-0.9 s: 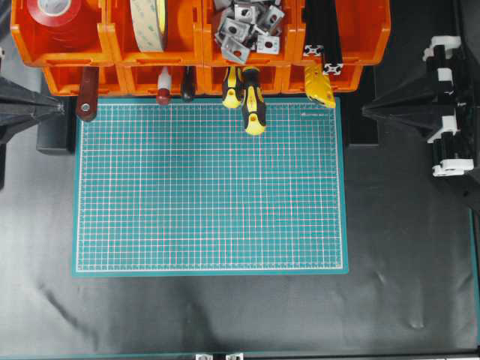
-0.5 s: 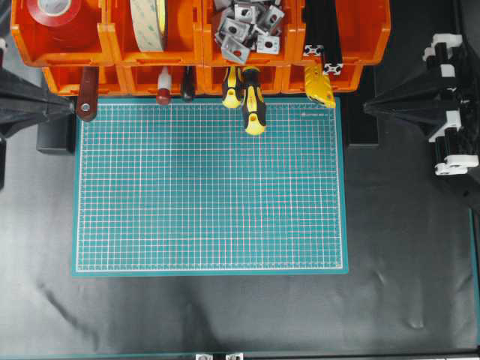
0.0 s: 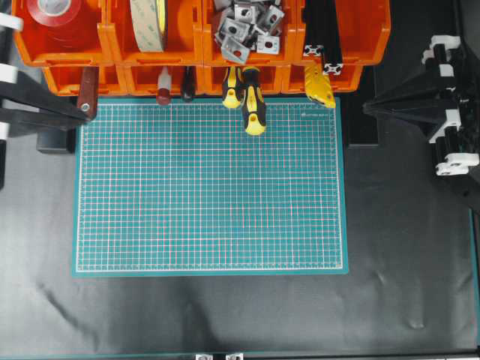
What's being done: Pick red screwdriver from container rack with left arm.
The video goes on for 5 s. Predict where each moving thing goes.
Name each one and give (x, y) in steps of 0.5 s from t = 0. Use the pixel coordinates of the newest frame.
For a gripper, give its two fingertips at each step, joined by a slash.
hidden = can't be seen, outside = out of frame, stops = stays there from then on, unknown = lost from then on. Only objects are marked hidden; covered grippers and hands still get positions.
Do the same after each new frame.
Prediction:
red and white screwdriver: (164, 69) (164, 69) (164, 69) (164, 69) (164, 69) (164, 69) (164, 69) (164, 69) (164, 69) (164, 79) (164, 135)
robot's left gripper: (89, 112)/(88, 119) (131, 128)/(130, 133) (174, 137)/(174, 142) (175, 125)/(175, 129) (173, 117)/(173, 121) (170, 113)/(170, 117) (170, 81)/(169, 126) (166, 64)/(167, 111) (171, 68)/(172, 104) (168, 89)/(168, 107) (160, 156)/(160, 172)
robot's right gripper: (370, 111)/(369, 103) (369, 113)/(368, 105) (368, 116)/(368, 108) (367, 129)/(366, 121) (377, 137)/(376, 129) (380, 148)/(379, 141) (381, 155)/(380, 147) stops

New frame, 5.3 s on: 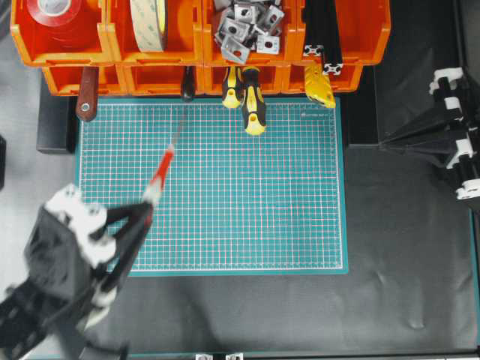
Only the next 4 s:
red and white screwdriver: (163, 169) (197, 226) (214, 195) (219, 171) (217, 172) (215, 173) (194, 140) (193, 130) (193, 130)
robot's left gripper: (148, 207)/(148, 223) (173, 273)/(169, 286) (199, 214)/(193, 227) (213, 183)/(206, 196) (218, 186)/(211, 200) (211, 174)/(193, 216) (207, 193)/(198, 247) (126, 153)/(119, 226) unknown
robot's right gripper: (388, 149)/(386, 141) (402, 141)/(400, 133) (404, 129)/(402, 121) (404, 127)/(403, 119) stops

